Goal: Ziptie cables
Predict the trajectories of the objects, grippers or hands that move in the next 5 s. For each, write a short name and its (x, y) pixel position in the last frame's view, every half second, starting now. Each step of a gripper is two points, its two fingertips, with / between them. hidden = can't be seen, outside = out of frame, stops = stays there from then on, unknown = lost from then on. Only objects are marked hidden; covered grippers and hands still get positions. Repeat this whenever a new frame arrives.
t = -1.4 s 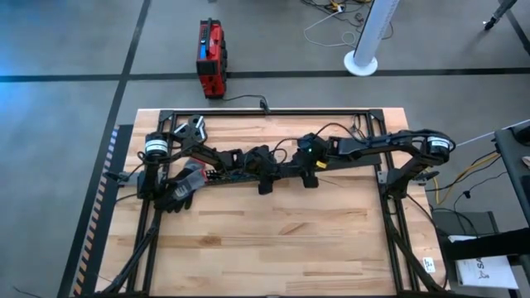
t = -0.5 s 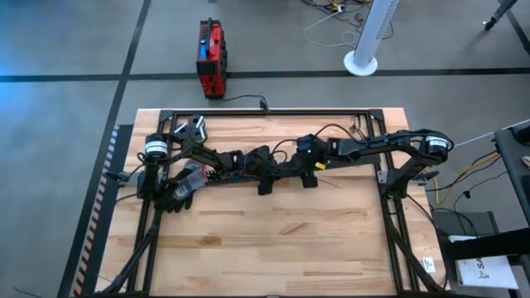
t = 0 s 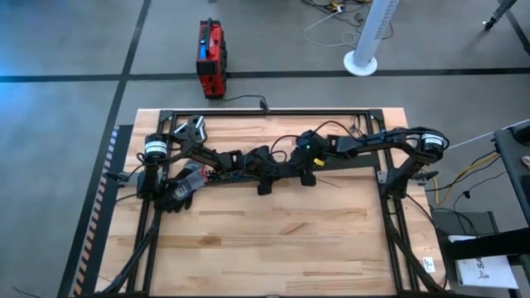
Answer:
flat black duct cover: (331, 165) (330, 165) (328, 165) (326, 166) (319, 166) stops
left gripper: (274, 178)/(272, 166) (274, 179)/(273, 166) (275, 179)/(273, 167) (275, 180)/(273, 167) (276, 180)/(275, 167) (270, 180)/(268, 167) stops
right gripper: (297, 175)/(296, 162) (297, 175)/(296, 163) (297, 175)/(296, 163) (297, 175)/(296, 163) (290, 176)/(288, 163) stops

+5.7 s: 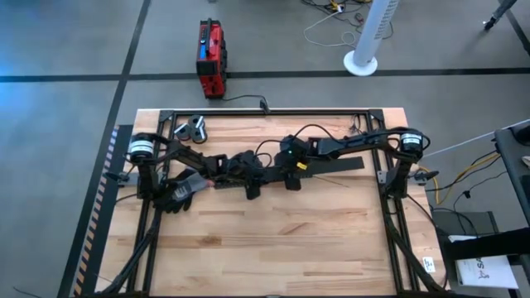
black slotted cable duct: (264, 175) (267, 174) (267, 174) (268, 174) (269, 174) (271, 174) (275, 175) (280, 175) (283, 174) stops
thin wire: (329, 180) (332, 180) (333, 180) (334, 180) (335, 179) (338, 179) (342, 180) (347, 181) (350, 181) stops
left gripper: (269, 181)/(267, 168) (272, 181)/(270, 168) (268, 181)/(266, 168) (261, 182)/(258, 169) (260, 182)/(258, 169) (261, 182)/(259, 169) (265, 183)/(263, 170) (270, 182)/(267, 169) (265, 182)/(262, 169) (259, 183)/(256, 170) (259, 183)/(257, 170)

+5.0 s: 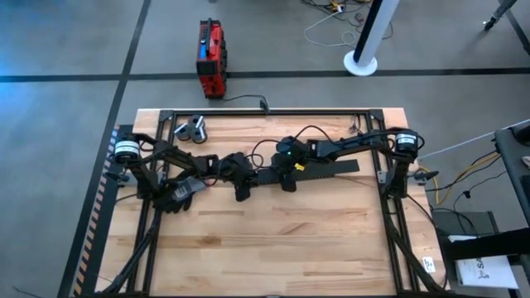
flat black duct cover: (310, 170) (307, 170) (304, 171) (302, 170) (300, 170) (298, 170) stops
thin wire: (354, 181) (357, 179) (361, 177) stops
left gripper: (259, 183)/(257, 170) (260, 184)/(258, 170) (261, 185)/(258, 171) (262, 184)/(260, 171) (263, 184)/(261, 171) (264, 184)/(262, 171) (264, 184)/(262, 171) (264, 184)/(262, 171) (257, 184)/(253, 171) (246, 179)/(242, 164) (228, 157)/(226, 139)
right gripper: (278, 179)/(277, 166) (276, 180)/(274, 167) (273, 180)/(272, 168) (272, 180)/(270, 168) (270, 180)/(268, 168) (269, 180)/(266, 168) (268, 180)/(266, 168) (268, 180)/(265, 167) (271, 178)/(267, 162) (282, 170)/(278, 151) (316, 148)/(316, 128)

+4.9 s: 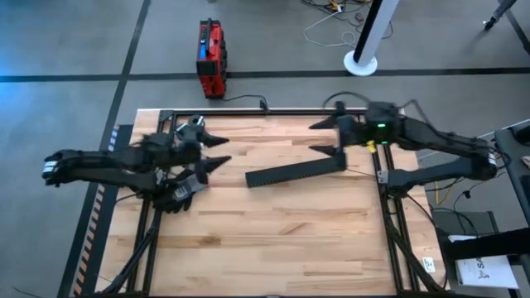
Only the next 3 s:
left gripper: (232, 157)/(230, 140) (210, 154)/(209, 135) (224, 175)/(223, 158) (219, 183)/(220, 166) (211, 185)/(213, 167) (212, 185)/(214, 168) (214, 186)/(216, 171)
right gripper: (308, 147)/(308, 127) (349, 150)/(349, 129) (345, 164)/(344, 146) (340, 175)/(340, 157) (335, 185)/(337, 167) (335, 185)/(336, 168) (339, 193)/(333, 175)

